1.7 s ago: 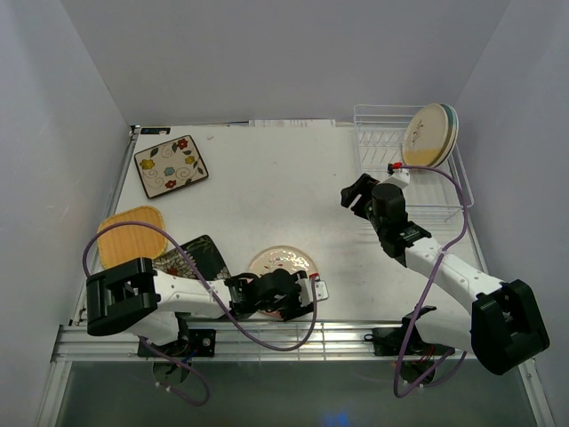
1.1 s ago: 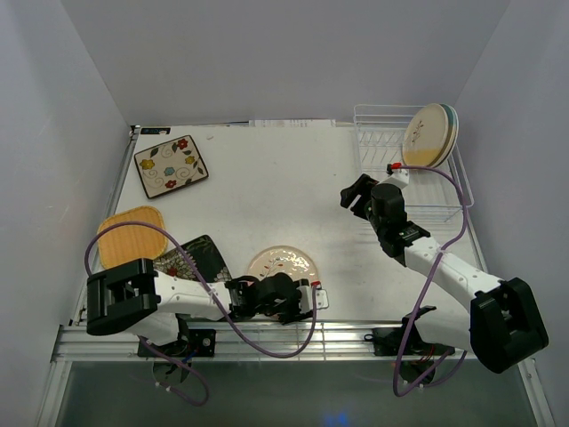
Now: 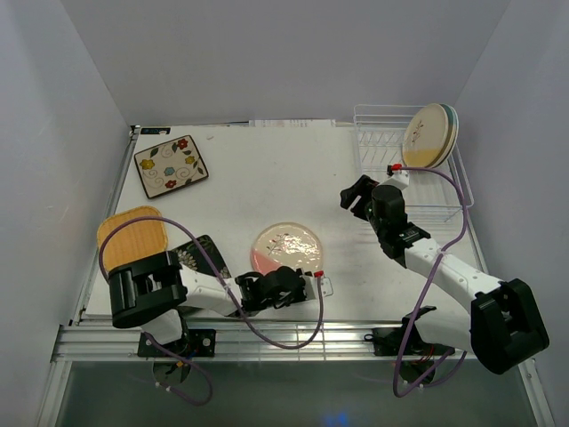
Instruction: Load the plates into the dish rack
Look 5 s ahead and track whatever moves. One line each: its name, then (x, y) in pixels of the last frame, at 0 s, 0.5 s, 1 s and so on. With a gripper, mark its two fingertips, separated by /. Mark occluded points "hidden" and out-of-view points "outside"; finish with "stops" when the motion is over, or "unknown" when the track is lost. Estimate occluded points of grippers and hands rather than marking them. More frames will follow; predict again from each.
round cream and pink plate: (287, 254) (275, 229) (272, 223) (271, 221) (273, 220) (276, 219) (265, 212) (257, 210) stops
left gripper: (293, 272)/(295, 278) (282, 243)/(286, 250) (279, 236)/(283, 243) (278, 235)/(283, 242) (279, 234)/(283, 240) (281, 232)/(284, 238) (267, 221)/(271, 227) (259, 215)/(263, 221) (255, 212)/(259, 218) stops
right gripper: (342, 206)/(353, 213) (339, 206)/(351, 213) (335, 207)/(347, 213) (331, 208)/(344, 214) (325, 206)/(340, 213) (319, 204)/(336, 211) (304, 203)/(322, 210) (290, 201)/(310, 209) (284, 197)/(299, 207) (282, 195)/(290, 209) (280, 194)/(288, 209)

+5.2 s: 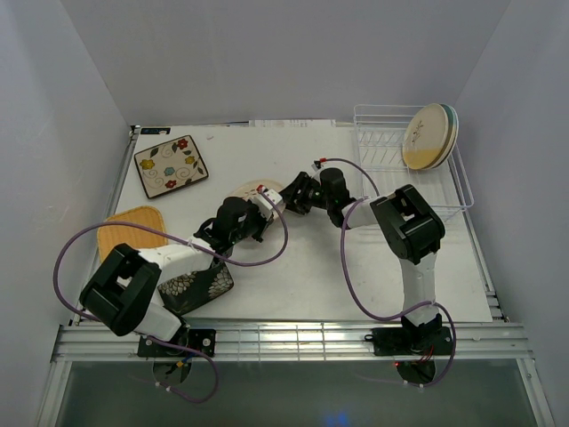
round cream and pink plate: (255, 209) (255, 208) (260, 207) (269, 203) (289, 194) (304, 178) (326, 153) (367, 133) (407, 130) (412, 130) (423, 120)
left gripper: (252, 210)/(256, 216) (252, 208)/(259, 218) (249, 202)/(264, 226) (246, 197)/(275, 229) (245, 196)/(276, 229) (244, 195)/(276, 229) (243, 192)/(278, 232) stops
right gripper: (279, 194)/(287, 209) (277, 202)/(282, 207) (280, 203)/(284, 207) (287, 200)/(291, 206) (304, 189)/(311, 196) (317, 174)/(323, 179) (335, 153)/(341, 158) (372, 134)/(379, 137) (413, 134)/(420, 137) (422, 135)/(429, 138) (432, 129)/(439, 132)

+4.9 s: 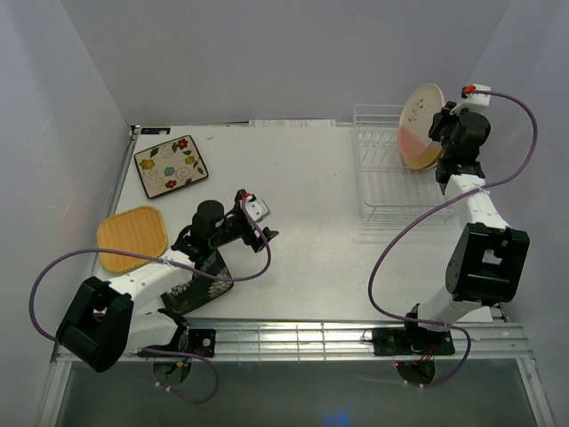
round cream and pink plate: (421, 122) (428, 111) (423, 127) (418, 136) stops
left gripper: (241, 189)/(278, 233) (241, 189)/(278, 233) (241, 189)/(278, 234) (241, 190)/(278, 235) (240, 191)/(278, 235) (240, 191)/(277, 235) (239, 191)/(276, 236) (232, 190)/(274, 231) (225, 189)/(271, 226) (220, 188)/(265, 221) (216, 186)/(258, 216)
right gripper: (431, 130)/(438, 133) (435, 126)/(442, 129) (428, 140)/(435, 142) (424, 148)/(430, 150) (420, 140)/(428, 144) (414, 124)/(427, 132) (408, 109)/(425, 120) (363, 132)/(379, 141) (315, 157)/(331, 164) (294, 177)/(309, 182) (294, 193)/(309, 197)

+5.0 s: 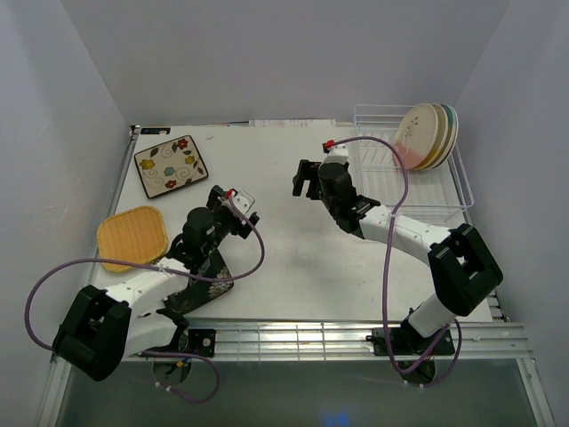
left gripper: (216, 186)/(258, 216) (206, 180)/(246, 207) (195, 174)/(234, 199) (189, 172)/(214, 195) (182, 169)/(194, 191) (182, 172)/(191, 190) (182, 175)/(191, 189) (182, 178)/(190, 189) (184, 174)/(190, 188) (186, 166)/(191, 185) (186, 165)/(190, 179)

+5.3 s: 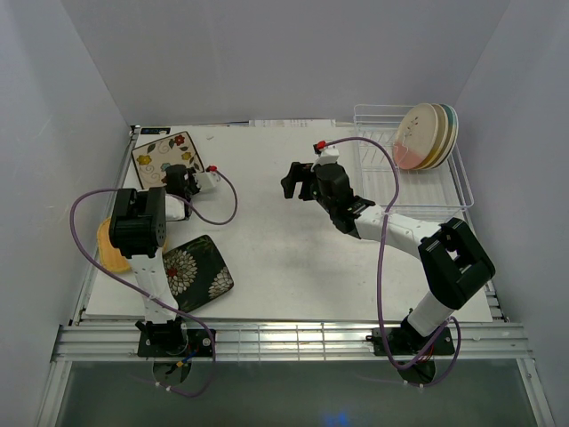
square cream plate with colorful flowers: (168, 162) (168, 162) (177, 170) (200, 171) (229, 174) (246, 178) (254, 181) (255, 182) (255, 186) (254, 191) (257, 193)
left gripper: (185, 168)/(188, 177) (183, 169)/(186, 176) (186, 176)/(189, 182) (198, 183)/(201, 189) (220, 191)/(223, 197) (237, 197)/(239, 203) (246, 201)/(249, 207) (247, 202)/(250, 208) (247, 205)/(250, 212) (245, 210)/(252, 219) (242, 207)/(256, 228)
right gripper: (286, 197)/(301, 198) (285, 195)/(301, 198) (283, 193)/(300, 197) (276, 189)/(297, 197) (274, 184)/(293, 196) (273, 184)/(289, 196) (271, 185)/(285, 198) (270, 187)/(282, 197) (271, 191)/(280, 198) (272, 197)/(279, 201) (275, 198)/(282, 203)

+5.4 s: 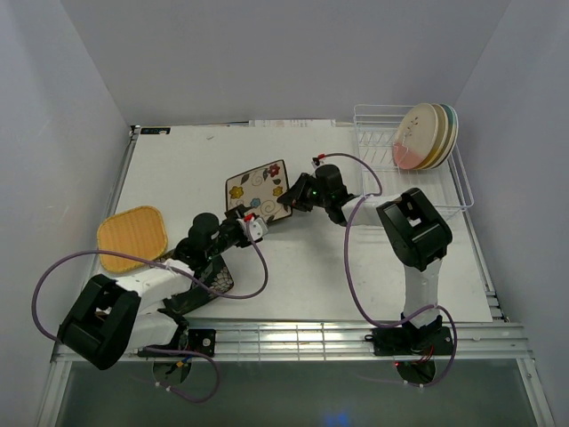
square cream plate with colorful flowers: (259, 195) (270, 190) (281, 185) (296, 173) (312, 144) (349, 123) (400, 108) (409, 110) (414, 113) (414, 125) (410, 129)
left gripper: (239, 206)/(260, 234) (237, 190)/(261, 221) (234, 171)/(262, 200) (221, 177)/(257, 200) (220, 178)/(257, 200) (220, 179)/(257, 201) (221, 181)/(258, 203) stops
right gripper: (277, 199)/(284, 204) (287, 190)/(293, 194) (296, 180)/(302, 183) (309, 166)/(315, 169) (323, 138)/(329, 141) (360, 116)/(365, 119) (411, 103)/(417, 105) (419, 103)/(424, 105) (421, 104)/(427, 107) (415, 118)/(420, 121) (411, 125)/(416, 127)

